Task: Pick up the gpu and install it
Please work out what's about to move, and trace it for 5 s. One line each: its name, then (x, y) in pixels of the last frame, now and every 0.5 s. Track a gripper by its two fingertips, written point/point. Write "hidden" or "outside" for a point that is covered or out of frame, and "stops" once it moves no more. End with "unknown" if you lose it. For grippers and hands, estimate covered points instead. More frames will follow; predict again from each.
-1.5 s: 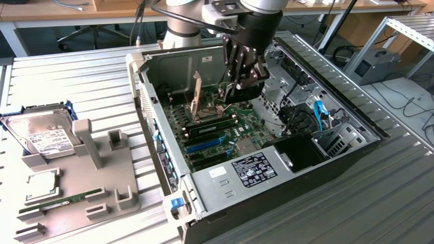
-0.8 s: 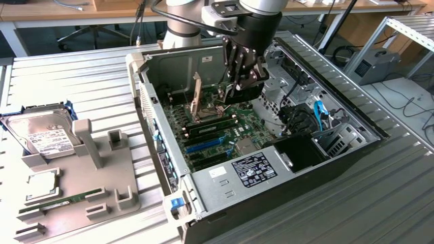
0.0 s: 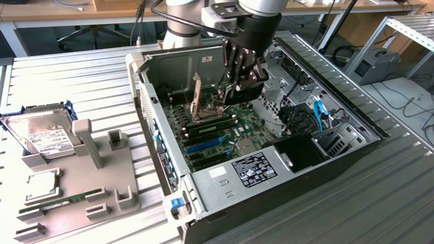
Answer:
graphics card with metal bracket: (229, 95) (228, 96) (227, 97) (227, 98) (227, 98) (227, 99) (226, 100) (226, 100) (226, 100) (228, 105) (229, 110)
gripper: (232, 89)/(235, 94) (231, 91)/(235, 96) (231, 91)/(235, 96) (231, 92)/(234, 97) (231, 92)/(234, 98) (230, 93)/(234, 98) (230, 94)/(233, 99) (230, 94)/(233, 99) (230, 94)/(233, 99) (230, 96)/(234, 101) (234, 106)/(237, 112)

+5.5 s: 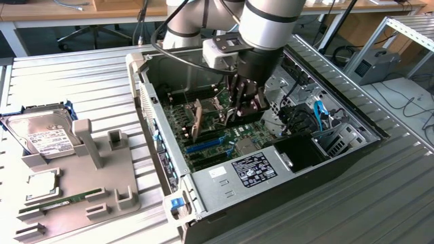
graphics card with metal bracket: (230, 117) (230, 119) (229, 120) (228, 121) (227, 122) (226, 122) (226, 123) stops
gripper: (234, 112)/(237, 118) (233, 114)/(237, 120) (233, 115)/(236, 120) (232, 115)/(235, 121) (231, 115)/(234, 121) (229, 114)/(233, 120) (229, 115)/(232, 121) stops

